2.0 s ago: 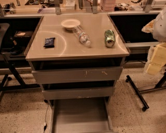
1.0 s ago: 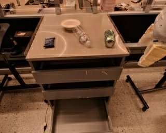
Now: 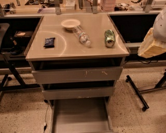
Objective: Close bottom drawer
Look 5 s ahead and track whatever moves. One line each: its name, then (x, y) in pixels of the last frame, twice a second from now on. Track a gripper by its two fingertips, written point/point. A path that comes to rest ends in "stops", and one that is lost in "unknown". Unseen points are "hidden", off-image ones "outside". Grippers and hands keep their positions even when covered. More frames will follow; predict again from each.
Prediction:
robot gripper with yellow fingers: (138, 52)/(139, 55) (138, 57)/(138, 60) (134, 82)/(135, 85) (130, 105)/(131, 108) (129, 110)/(130, 113) (126, 116)/(127, 119) (119, 131)/(120, 132) (117, 132)/(118, 132) outside outside outside

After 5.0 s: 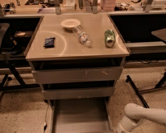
grey drawer: (81, 116) (81, 116) (81, 116) (81, 116) (81, 116) (81, 116) (81, 116) (81, 116) (81, 116) (81, 114) (80, 109)

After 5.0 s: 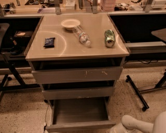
grey drawer: (80, 109) (80, 109) (80, 109) (80, 109) (80, 109) (80, 109) (80, 109) (80, 108) (80, 108) (80, 107) (80, 102)
robot gripper with yellow fingers: (106, 131)/(107, 132) (104, 132)/(104, 132) (102, 132)/(103, 132) (101, 132)/(101, 132) (97, 132)/(98, 132) (94, 132)/(95, 132) (92, 130)/(93, 132) (91, 129)/(92, 131) (91, 129)/(92, 131) (92, 126)/(93, 131) (94, 119)/(96, 132)

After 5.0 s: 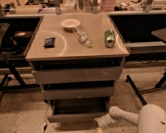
grey drawer: (80, 102) (79, 100) (79, 99) (79, 99) (79, 99) (79, 99) (79, 99) (79, 99) (79, 99) (79, 99) (79, 94)
robot gripper with yellow fingers: (94, 119)/(96, 132) (93, 121)/(95, 132) (92, 124)/(93, 132) (91, 126)/(92, 130) (89, 125)/(90, 127) (88, 121)/(89, 122) (87, 117)/(87, 118) (86, 116)/(87, 118) (86, 115)/(87, 117) (87, 114)/(86, 120) (91, 106)/(87, 126)

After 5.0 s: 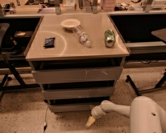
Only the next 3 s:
robot gripper with yellow fingers: (91, 106)/(87, 126) (95, 105)/(90, 125) (110, 104)/(101, 123) (120, 97)/(105, 113) (126, 90)/(107, 102) (133, 91)/(112, 100) (143, 91)/(122, 97)

